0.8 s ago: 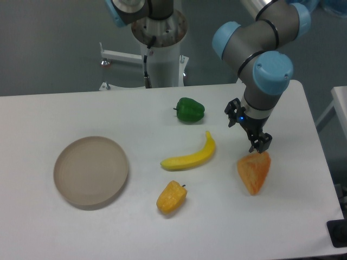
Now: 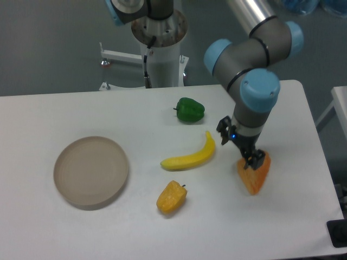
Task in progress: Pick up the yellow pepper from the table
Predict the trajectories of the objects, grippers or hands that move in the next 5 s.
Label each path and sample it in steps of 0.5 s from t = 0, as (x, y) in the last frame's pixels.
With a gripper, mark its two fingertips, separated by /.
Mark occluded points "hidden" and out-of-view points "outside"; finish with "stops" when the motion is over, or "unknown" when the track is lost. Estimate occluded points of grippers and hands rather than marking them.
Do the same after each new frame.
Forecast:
yellow pepper: (171, 197) (171, 197) (171, 197) (171, 197) (171, 198) (180, 186) (197, 172) (209, 162) (217, 156) stops
gripper: (248, 163)/(228, 141) (225, 194)/(201, 174) (198, 199)/(176, 179) (189, 201)/(167, 181) (186, 204)/(166, 187) (180, 190)/(176, 188) (202, 169)/(199, 168) (217, 160)/(214, 158) (222, 156)/(220, 154) stops

